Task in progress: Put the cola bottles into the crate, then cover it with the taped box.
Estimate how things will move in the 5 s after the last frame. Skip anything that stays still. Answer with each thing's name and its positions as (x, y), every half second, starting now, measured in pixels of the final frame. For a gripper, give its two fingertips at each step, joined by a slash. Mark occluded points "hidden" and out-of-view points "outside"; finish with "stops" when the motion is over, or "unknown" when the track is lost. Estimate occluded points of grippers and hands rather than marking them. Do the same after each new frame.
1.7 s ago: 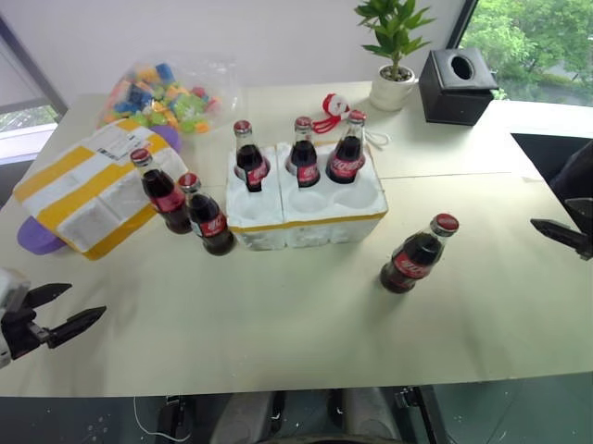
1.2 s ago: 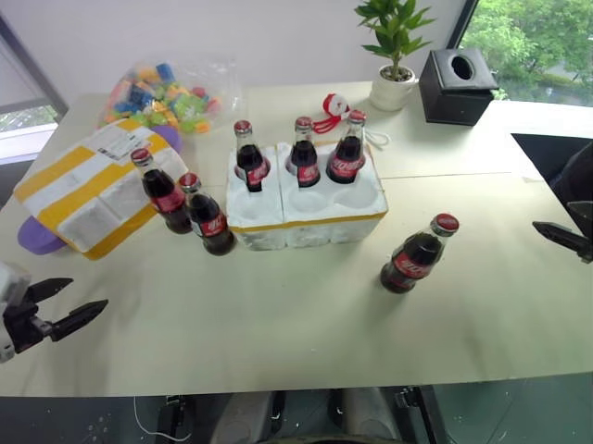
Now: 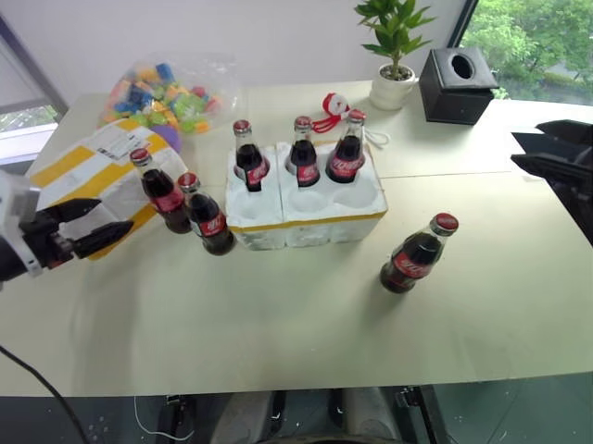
glass cola bottle: (163, 191) (163, 191) (163, 191) (160, 194) (147, 177) (147, 111) (218, 110) (290, 109) (319, 140) (317, 180) (314, 189)
left gripper: (102, 200)/(134, 222) (134, 193)/(163, 213) (161, 186)/(187, 206) (161, 187)/(189, 208) (156, 177)/(183, 204) (164, 120)/(195, 161) (233, 120)/(256, 159) (302, 120)/(317, 157) (327, 149)/(340, 173) (333, 151)/(347, 178) (256, 77)/(270, 108)
right gripper: (511, 157)/(536, 126) (495, 150)/(517, 116) (481, 145)/(501, 108) (476, 147)/(497, 112) (470, 150)/(491, 116) (462, 156)/(483, 124) (467, 161)/(491, 131) (473, 166)/(498, 137) (468, 166)/(494, 138) (469, 167)/(497, 140) (466, 165)/(493, 137)

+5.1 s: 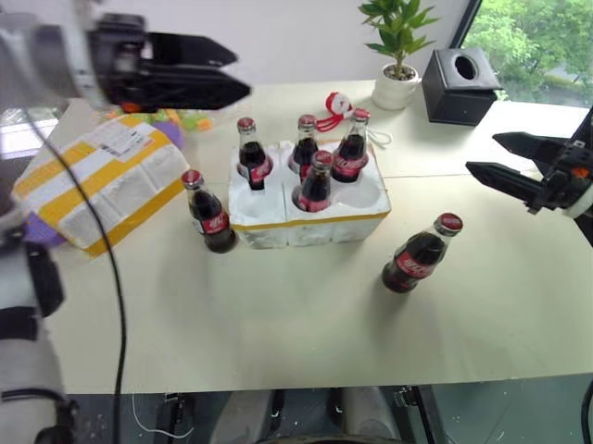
glass cola bottle: (208, 216) (208, 216) (208, 216) (208, 216) (184, 169) (231, 145) (248, 162) (255, 185) (258, 194) stops
left gripper: (237, 58)/(251, 91) (209, 131)/(225, 163) (182, 203)/(198, 236) (207, 208)/(225, 232) (196, 168)/(216, 201) (240, 146)/(256, 176) (255, 163)/(267, 193) (261, 177)/(271, 208) (210, 159)/(216, 196) (197, 178)/(198, 221) (219, 199)/(218, 244)
right gripper: (465, 165)/(492, 136) (462, 168)/(485, 137) (459, 172)/(477, 138) (462, 171)/(482, 138) (462, 172)/(484, 140) (463, 176)/(486, 147) (465, 178)/(491, 150) (465, 177)/(491, 150) (514, 202)/(545, 183) (480, 252)/(514, 235) (414, 266)/(447, 248)

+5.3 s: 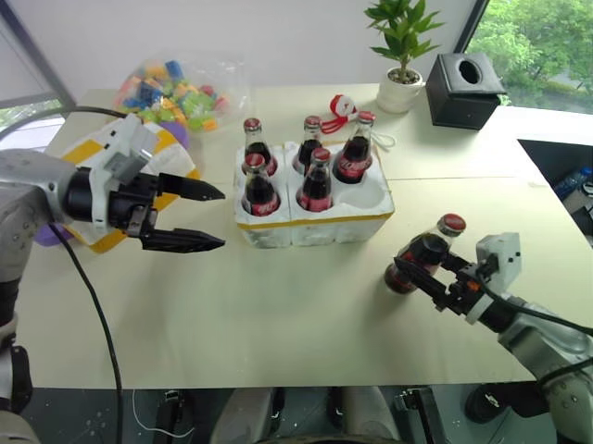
glass cola bottle: (418, 255) (473, 157) (386, 137) (372, 154) (364, 185) stops
white foam box with yellow tape: (102, 187) (102, 187) (102, 187) (102, 187) (102, 187) (102, 187) (102, 187) (102, 187) (108, 181) (119, 164) (169, 121)
left gripper: (225, 197)/(225, 242) (227, 191)/(230, 236) (226, 180)/(233, 225) (223, 174)/(233, 219) (223, 178)/(233, 222) (131, 212)/(154, 233) (46, 233)/(76, 244) (29, 225)/(50, 245) (44, 213)/(60, 233) (50, 192)/(66, 213) (78, 144)/(92, 167)
right gripper: (393, 259)/(424, 242) (432, 173)/(466, 155) (361, 151)/(389, 132) (349, 166)/(374, 151) (348, 190)/(374, 169) (404, 179)/(426, 153) (443, 169)/(461, 139) (445, 163)/(464, 134) (463, 169)/(481, 137) (476, 182)/(493, 146) (476, 188)/(494, 152)

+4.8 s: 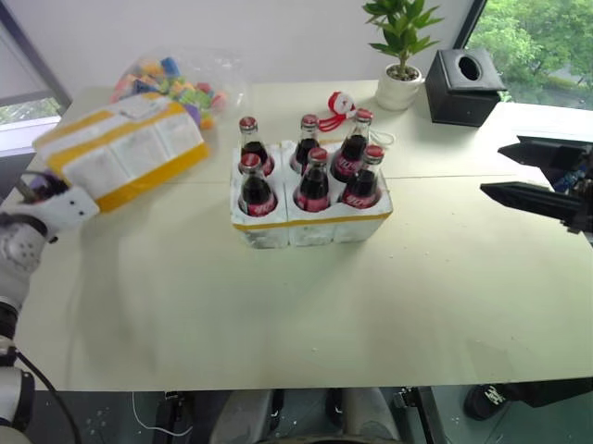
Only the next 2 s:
white foam box with yellow tape: (121, 153) (240, 75) (287, 87) (296, 116) (305, 145)
left gripper: (44, 176)/(61, 196) (127, 97)/(138, 122) (162, 104)/(173, 133) (166, 141)/(180, 177) (170, 178)/(188, 221)
right gripper: (480, 187)/(498, 150) (470, 191)/(488, 154) (464, 195)/(482, 160) (461, 198)/(480, 166) (458, 202)/(478, 171)

